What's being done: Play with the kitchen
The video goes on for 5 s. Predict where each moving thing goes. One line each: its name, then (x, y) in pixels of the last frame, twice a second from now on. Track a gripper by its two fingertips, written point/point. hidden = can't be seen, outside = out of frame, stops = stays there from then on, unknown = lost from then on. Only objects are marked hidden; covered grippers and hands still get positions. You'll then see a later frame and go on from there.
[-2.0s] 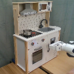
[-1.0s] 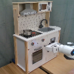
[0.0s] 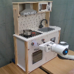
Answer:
gripper: (39, 44)/(43, 42) (36, 44)/(41, 42) (33, 44)/(38, 42) (31, 44)/(36, 42) (33, 43)/(33, 43) stops

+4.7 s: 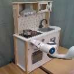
gripper: (33, 43)/(33, 43) (33, 43)/(33, 43) (33, 44)/(33, 44) (32, 42)/(33, 45) (33, 42)/(35, 47) (36, 43)/(38, 48) (39, 43)/(41, 48) (40, 41)/(42, 46) (42, 38)/(44, 43) (44, 34)/(47, 39) (47, 30)/(50, 35)

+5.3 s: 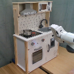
gripper: (50, 29)/(52, 35) (51, 29)/(54, 35) (52, 27)/(55, 34) (51, 26)/(55, 32) (50, 26)/(55, 31) (49, 26)/(54, 31) (47, 25)/(52, 29) (45, 24)/(51, 28) (44, 24)/(49, 27) (42, 24)/(48, 27) (41, 25)/(47, 27)

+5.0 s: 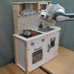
gripper: (41, 25)/(47, 27) (40, 25)/(46, 27) (40, 25)/(46, 27) (39, 26)/(45, 27) (38, 27)/(44, 28) (37, 27)/(43, 28) (36, 27)/(42, 29) (35, 28)/(41, 29) (33, 28)/(40, 30) (32, 29)/(38, 30) (31, 30)/(37, 31)

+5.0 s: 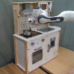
small steel pot: (28, 32) (28, 32) (28, 32) (27, 33) (27, 33) (29, 30) (32, 28) (35, 26) (38, 25) (41, 24) (43, 22)
gripper: (31, 30)/(37, 31) (29, 31)/(36, 32) (28, 34)/(34, 35) (29, 34)/(32, 34) (31, 33)/(31, 33) (33, 31)/(33, 31) (36, 28)/(36, 28) (40, 26)/(40, 26) (43, 24)/(43, 24) (46, 23)/(46, 23) (48, 22)/(48, 22)

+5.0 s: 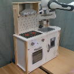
small steel pot: (43, 22) (45, 22) (47, 22) (48, 23) (48, 23) (48, 23) (48, 24) (47, 24) (46, 26) (45, 28) (45, 30)
gripper: (48, 22)/(48, 22) (50, 22)/(50, 22) (51, 22)/(51, 22) (52, 23)/(52, 23) (54, 23)/(54, 23) (54, 24)/(54, 24) (52, 24)/(52, 24) (51, 25)/(51, 25) (50, 26)/(50, 26) (49, 28)/(49, 28) (49, 30)/(49, 30)

